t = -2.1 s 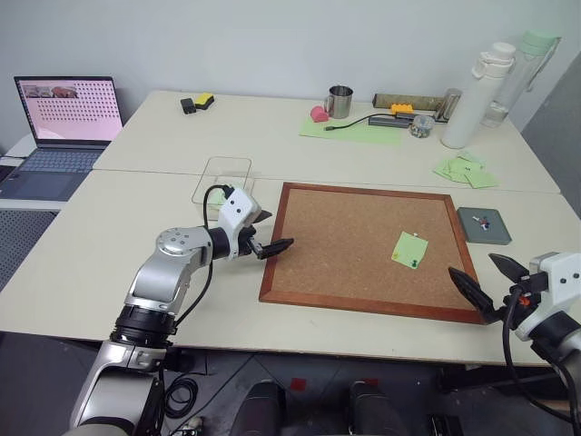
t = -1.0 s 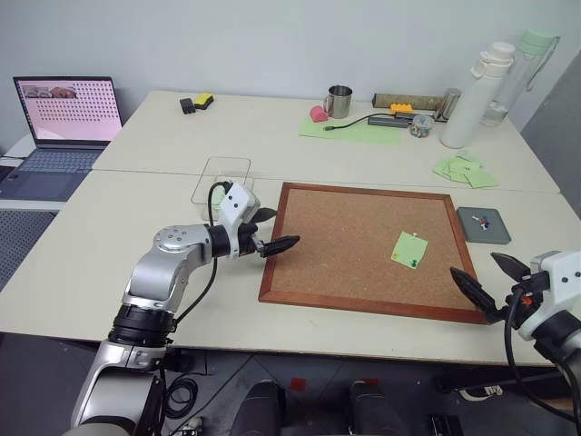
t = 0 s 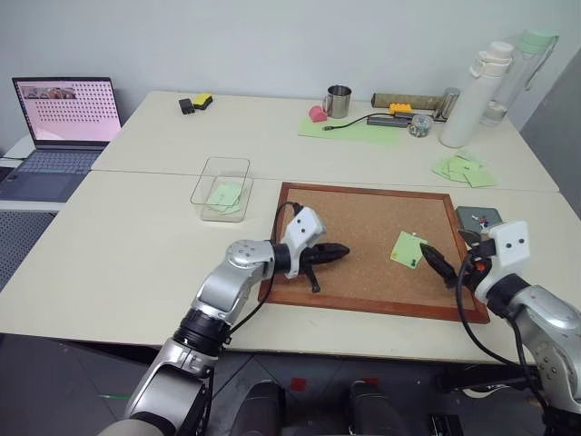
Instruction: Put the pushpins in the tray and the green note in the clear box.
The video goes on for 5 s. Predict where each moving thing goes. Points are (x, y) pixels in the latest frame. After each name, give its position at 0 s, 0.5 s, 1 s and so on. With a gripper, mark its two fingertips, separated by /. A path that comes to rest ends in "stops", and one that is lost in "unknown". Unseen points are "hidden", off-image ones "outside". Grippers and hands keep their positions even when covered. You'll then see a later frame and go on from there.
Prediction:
white pushpin: (415, 234) (417, 234) (417, 234) (416, 234) hidden hidden hidden hidden hidden (475, 223) (476, 223)
left gripper: (350, 251)/(348, 248) (349, 263)/(346, 260) (348, 263)/(346, 260) (348, 263)/(345, 260) (347, 263)/(345, 260) (346, 263)/(344, 260) (346, 264)/(344, 261) (343, 266)/(341, 263) stops
right gripper: (419, 243)/(458, 230) (398, 238)/(429, 232) (397, 235)/(425, 227) (401, 233)/(418, 228) (409, 231)/(414, 229) (411, 224)/(416, 221) (430, 219)/(434, 216) (460, 209)/(464, 206) (455, 222)/(464, 218) (413, 251)/(434, 242) (396, 260)/(414, 253)

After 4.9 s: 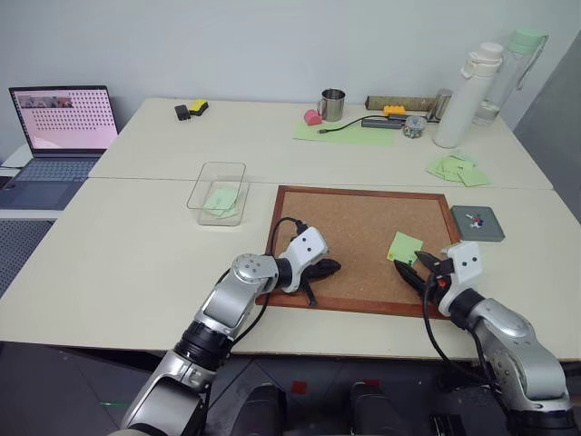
green note: (404, 249) (404, 249) (405, 248) (403, 248) (402, 248) (402, 248) (402, 248) (402, 247) (413, 230) (407, 223) (386, 207)
green pushpin: (409, 263) (409, 263) hidden hidden hidden hidden (478, 217) stops
yellow pushpin: (391, 255) (391, 255) (391, 255) (391, 255) (389, 254) (389, 254) (389, 254) hidden hidden hidden (371, 226)
left gripper: (341, 266)/(340, 263) (341, 266)/(340, 263) (341, 266)/(340, 263) (341, 266)/(339, 264) (340, 267)/(338, 264) (340, 267)/(338, 264) (340, 267)/(338, 264) (340, 267)/(338, 264) (340, 267)/(339, 264) (354, 207)/(351, 210) (368, 208)/(364, 211)
right gripper: (394, 260)/(415, 252) (405, 260)/(412, 256) (409, 255)/(413, 253) (444, 222)/(448, 220) (469, 217)/(473, 215) (445, 219)/(453, 216) (373, 256)/(392, 245) (382, 252)/(386, 248) (394, 233)/(398, 231) (389, 240)/(391, 236) (368, 228)/(371, 225)

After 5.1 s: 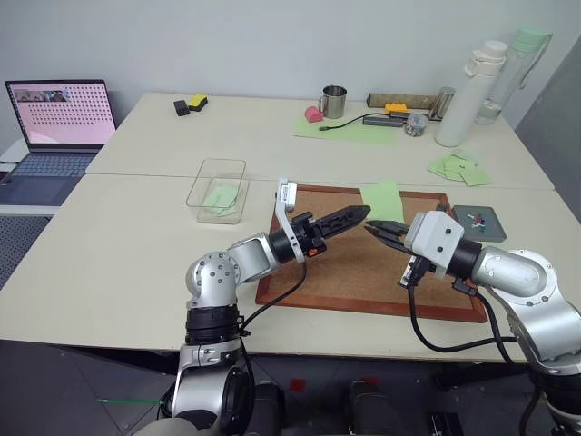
green note: (382, 203) (361, 205) (360, 203) (357, 213) (375, 218) (402, 231) (392, 233) (389, 229) (386, 226) (338, 199) (206, 158)
yellow pushpin: (371, 226) (351, 228) (351, 228) (352, 225) hidden hidden hidden hidden hidden (478, 227) hidden
left gripper: (370, 208)/(367, 212) (375, 193)/(369, 200) (373, 200)/(370, 203) (366, 210)/(363, 212) (383, 217)/(380, 217) (406, 237)/(402, 234) (397, 238)/(394, 236) (392, 235)/(389, 233) (389, 231)/(387, 229) (343, 202)/(340, 201) (210, 157)/(206, 156)
right gripper: (364, 226)/(367, 223) (345, 230)/(347, 225) (344, 230)/(347, 225) (346, 227)/(348, 223) (443, 202)/(448, 198) (480, 223)/(485, 217) (474, 211)/(478, 208) (474, 215)/(478, 212) (469, 219)/(474, 216) (461, 189)/(484, 184) (378, 212)/(396, 190)

